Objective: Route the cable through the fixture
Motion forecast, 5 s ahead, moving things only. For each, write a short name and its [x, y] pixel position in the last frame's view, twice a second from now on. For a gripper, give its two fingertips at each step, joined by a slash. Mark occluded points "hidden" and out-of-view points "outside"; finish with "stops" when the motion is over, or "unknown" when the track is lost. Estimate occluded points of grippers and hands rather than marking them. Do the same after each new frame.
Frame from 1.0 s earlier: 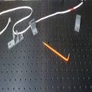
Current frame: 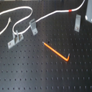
white cable with red mark: [36, 21] [39, 18] [39, 17] [39, 15] [40, 15] [40, 15] [40, 14] [40, 14] [39, 14] [39, 13] [39, 13]
robot gripper: outside [83, 7]/[85, 8] [79, 9]/[82, 10] [78, 10]/[80, 11] [77, 11]/[79, 12] [76, 11]/[78, 12] [75, 12]/[77, 13] [73, 13]/[75, 14] [72, 13]/[74, 14] [70, 14]/[72, 15] [69, 15]/[72, 16]

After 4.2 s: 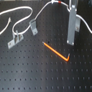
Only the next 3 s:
white cable with red mark: [39, 13] [39, 13] [39, 12] [39, 12] stops
robot gripper: [71, 14]/[73, 15] [70, 14]/[72, 15] [69, 15]/[71, 16] [68, 16]/[70, 17] [65, 16]/[67, 17] [64, 17]/[66, 18] [65, 19]/[68, 20]

